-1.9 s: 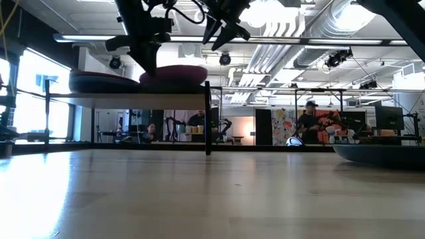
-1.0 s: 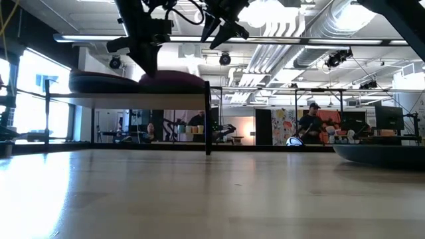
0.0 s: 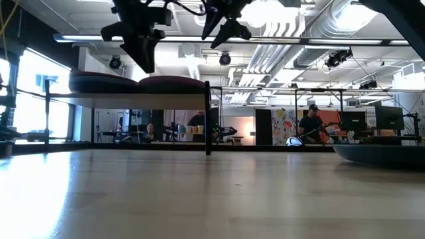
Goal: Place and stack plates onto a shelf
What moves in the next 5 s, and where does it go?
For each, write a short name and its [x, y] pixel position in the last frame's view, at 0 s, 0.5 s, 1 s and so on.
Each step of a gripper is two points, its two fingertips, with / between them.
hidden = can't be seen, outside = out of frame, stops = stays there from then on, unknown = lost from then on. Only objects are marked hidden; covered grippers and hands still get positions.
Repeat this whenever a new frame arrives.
purple plate: hidden hidden hidden hidden hidden hidden hidden hidden [393, 36] [322, 37] [248, 41]
robot's left gripper: [152, 72]/[149, 73] [139, 70]/[136, 70] [130, 60]/[126, 59] [128, 58]/[124, 55] [128, 58]/[125, 55] [128, 58]/[125, 55] [129, 58]/[126, 55] [129, 58]/[126, 55] [129, 60]/[129, 57] [132, 67]/[131, 64] [125, 77]/[132, 73]
robot's right gripper: [201, 39]/[209, 46] [229, 26]/[237, 35] [271, 2]/[285, 13] outside outside outside outside outside outside outside outside

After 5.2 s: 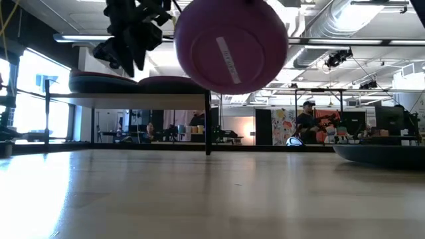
purple plate: [231, 44] [211, 45] [207, 45] [208, 47] [208, 48] [196, 51] [184, 52] [176, 61] [172, 71] [173, 76] [173, 79]
robot's left gripper: [131, 77]/[138, 72] [152, 74]/[160, 68] [155, 71]/[164, 65] [158, 70]/[163, 67] [169, 68]/[169, 68] [162, 69]/[162, 69] [158, 52]/[158, 52] [144, 61]/[145, 61] [143, 72]/[143, 72] [146, 75]/[149, 74] [143, 75]/[150, 73]
robot's right gripper: [248, 5]/[248, 5] [242, 16]/[242, 16] [236, 28]/[236, 28] [231, 29]/[231, 29] [232, 30]/[232, 30] [238, 27]/[232, 28] [243, 8]/[238, 11] stops

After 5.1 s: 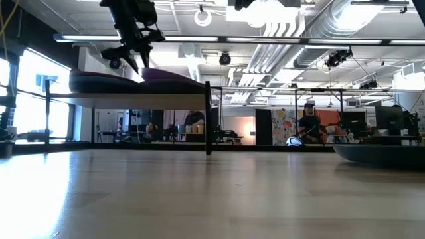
robot's left gripper: [141, 75]/[148, 73] [136, 76]/[143, 74] [122, 67]/[129, 65] [111, 68]/[117, 68] [114, 77]/[119, 77] [116, 84]/[117, 84] [113, 85]/[113, 85] [104, 85]/[104, 85] [100, 86]/[100, 86] [99, 89]/[99, 89] [101, 80]/[101, 80]
robot's right gripper: [243, 8]/[238, 11] [242, 8]/[237, 11] [231, 12]/[228, 15] stops

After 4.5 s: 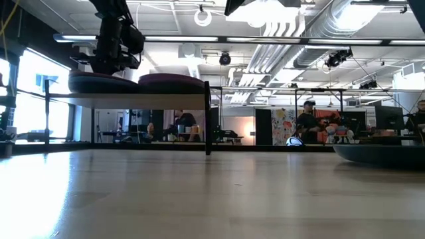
dark green plate: [400, 156] [400, 156] [400, 156] [400, 156] [400, 156] [400, 156] [400, 156] [400, 151] [375, 119] [308, 73] [250, 41]
robot's left gripper: [99, 89]/[99, 89] [101, 80]/[101, 80] [116, 56]/[116, 56] [114, 24]/[114, 24] [97, 6]/[97, 6] [71, 25]/[71, 25] [77, 20]/[77, 20] [81, 21]/[81, 21] [83, 22]/[83, 22] [86, 23]/[86, 23] [110, 24]/[110, 24]
robot's right gripper: [230, 13]/[227, 16] [230, 13]/[227, 16] [240, 16]/[243, 22] [289, 63]/[295, 65] [356, 108]/[362, 105] [358, 126]/[365, 121] [397, 160]/[402, 151] [405, 165]/[405, 165] [366, 123]/[366, 123] [289, 60]/[289, 60] [240, 25]/[240, 25]

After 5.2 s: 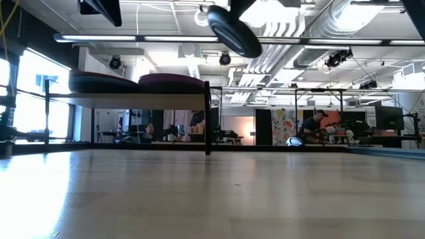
dark green plate: [234, 32] [199, 27] [175, 31] [177, 44] [178, 58] [178, 70] [173, 76] stops
robot's left gripper: [119, 27]/[119, 27] [83, 29]/[83, 29] [82, 26]/[82, 26] [86, 26]/[86, 26] [87, 26]/[87, 26] [87, 26]/[87, 26] [86, 25]/[86, 25] [86, 25]/[86, 25] [96, 12]/[96, 12] outside [49, 13]/[49, 13]
robot's right gripper: [232, 24]/[232, 24] [208, 24]/[208, 24] [195, 33]/[195, 33] [197, 53]/[197, 53] [198, 72]/[198, 72] [197, 72]/[197, 72] [193, 69]/[191, 68] [194, 66]/[192, 64] [212, 40]/[212, 41] [220, 21]/[220, 22] outside/[225, 0]

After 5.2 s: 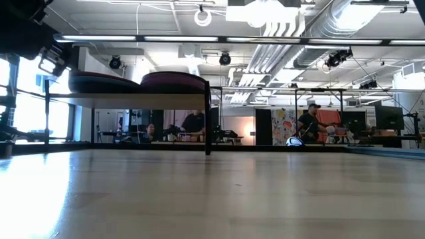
robot's left gripper: [47, 31]/[47, 31] [42, 35]/[42, 35] [55, 40]/[55, 40] [55, 39]/[55, 39] [55, 39]/[55, 39] [56, 40]/[56, 40] [56, 40]/[56, 40] [56, 39]/[56, 39] [83, 52]/[83, 52] [101, 63]/[101, 63] [103, 64]/[103, 64]
robot's right gripper: outside outside outside outside outside [371, 25]/[368, 28] [388, 60]/[384, 62] [390, 73]/[387, 75] [371, 32]/[368, 34] [335, 52]/[334, 54] [332, 55]/[331, 57]

